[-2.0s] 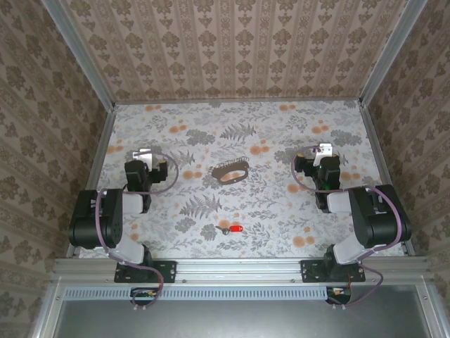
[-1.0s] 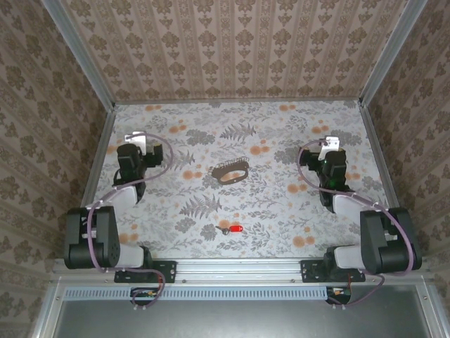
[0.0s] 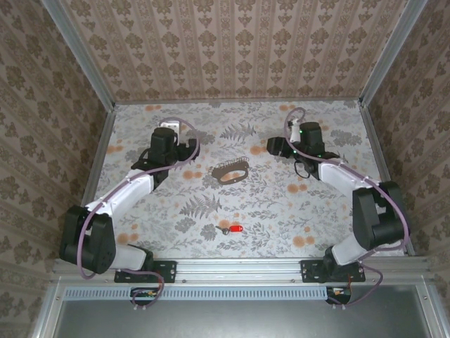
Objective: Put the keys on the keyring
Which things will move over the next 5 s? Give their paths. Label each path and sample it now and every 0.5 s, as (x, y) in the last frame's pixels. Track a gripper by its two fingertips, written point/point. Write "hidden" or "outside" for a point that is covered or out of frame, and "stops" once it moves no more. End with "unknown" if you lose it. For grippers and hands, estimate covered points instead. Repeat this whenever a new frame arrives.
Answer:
robot's right gripper: (270, 142)/(285, 143) (249, 164)/(259, 163) (243, 167)/(251, 164) (244, 168)/(250, 165) (245, 164)/(249, 163) (245, 165)/(251, 162) (247, 165)/(253, 162) (250, 164)/(251, 164) (250, 176)/(250, 176) (247, 182)/(253, 180) (247, 180)/(254, 178)

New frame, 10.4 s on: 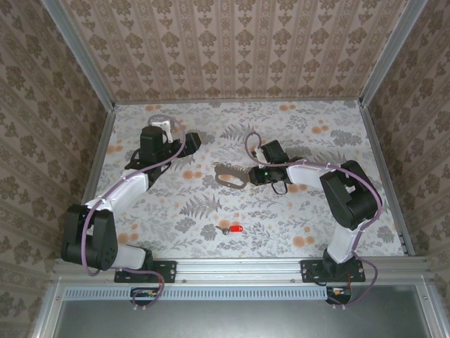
metal keyring holder plate with rings: (231, 175) (231, 175) (231, 175) (231, 175) (231, 174) (229, 170) (231, 151) (227, 149) (231, 152) (235, 155) (236, 159)
robot's left gripper: (178, 142)/(197, 137) (178, 142)/(197, 137) (178, 141)/(198, 136) (179, 141)/(198, 137) (179, 140)/(199, 136) (183, 127)/(201, 125) (210, 131)/(219, 131) (222, 134)/(229, 136) (238, 145)/(243, 147) (219, 129)/(225, 131) (227, 135)/(231, 138)
robot's right gripper: (251, 177)/(254, 177) (252, 177)/(253, 177) (252, 176)/(254, 175) (251, 177)/(253, 177) (252, 177)/(252, 177) (246, 165)/(246, 165) (245, 145)/(245, 145) (241, 138)/(242, 137) (241, 136)/(241, 136) (241, 138)/(241, 138) (240, 142)/(240, 142)

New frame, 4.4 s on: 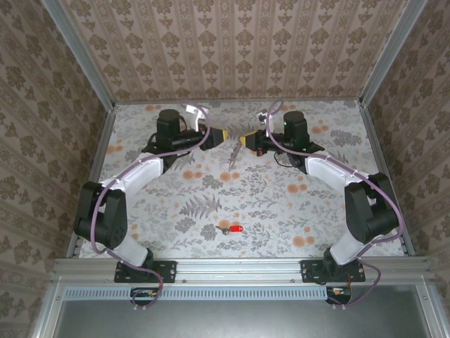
metal keyring holder plate with rings: (235, 154) (236, 159) (237, 161) (234, 162) (228, 164) (229, 167) (229, 165) (228, 163) (230, 161) (233, 159) (234, 158)
robot's left gripper: (223, 131)/(228, 134) (224, 132)/(228, 135) (231, 140)/(234, 142) (227, 141)/(231, 143) (212, 135)/(218, 136) (212, 135)/(218, 136) (212, 135)/(218, 136) (212, 135)/(218, 136) (214, 137)/(220, 138) (221, 142)/(225, 144) (228, 144)/(231, 146)
robot's right gripper: (241, 138)/(242, 138) (240, 142)/(241, 142) (239, 143)/(240, 143) (240, 151)/(240, 151) (234, 152)/(235, 152) (244, 172)/(245, 172) (245, 173)/(246, 173) (244, 164)/(244, 164) (237, 148)/(237, 148) (237, 142)/(237, 142) (235, 140)/(235, 140)

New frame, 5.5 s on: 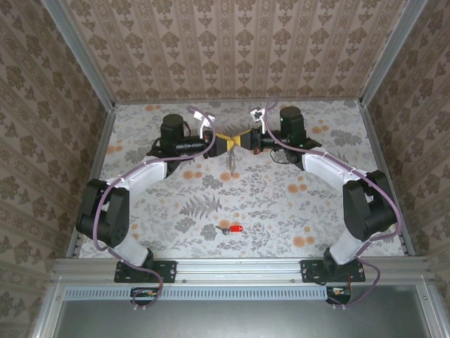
metal keyring holder plate with rings: (231, 159) (233, 159) (232, 161) (237, 159) (241, 158) (238, 159) (235, 162) (234, 160) (236, 149) (235, 145) (235, 145)
robot's left gripper: (231, 140)/(233, 143) (232, 140)/(234, 143) (235, 140)/(235, 140) (235, 139)/(235, 139) (233, 142)/(233, 142) (234, 142)/(234, 142) (234, 143)/(234, 143) (232, 140)/(233, 141) (215, 126)/(219, 126) (227, 129)/(229, 128) (230, 125)/(232, 125)
robot's right gripper: (234, 139)/(234, 139) (235, 139)/(236, 139) (236, 138)/(236, 138) (236, 137)/(237, 136) (244, 134)/(248, 133) (242, 141)/(244, 139) (237, 144)/(238, 143) (237, 143)/(238, 143) (240, 129)/(241, 129) stops

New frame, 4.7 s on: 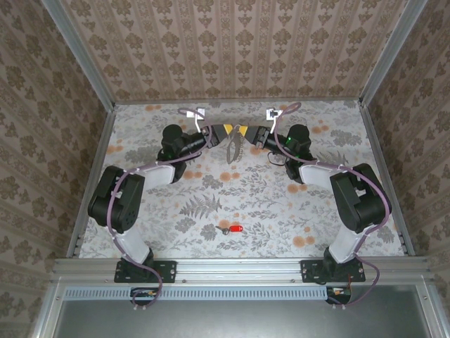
metal keyring holder plate with rings: (235, 145) (236, 144) (236, 144) (238, 144) (239, 145) (241, 149) (243, 155) (244, 158) (243, 160) (243, 161) (246, 158)
robot's left gripper: (229, 127)/(231, 127) (233, 126)/(234, 126) (237, 128)/(238, 128) (237, 127)/(237, 127) (237, 127)/(237, 127) (236, 130)/(236, 130) (239, 138)/(240, 138) (241, 141)/(241, 141) (242, 142)/(242, 142) (244, 143)/(244, 143) (227, 131)/(231, 133)
robot's right gripper: (241, 128)/(241, 128) (240, 127)/(240, 127) (240, 127)/(240, 127) (240, 127)/(240, 127) (241, 127)/(241, 127) (249, 129)/(252, 130) (248, 137)/(251, 137) (246, 144)/(247, 144) (246, 144)/(247, 143) (246, 143)/(246, 143) (248, 139)/(249, 139)

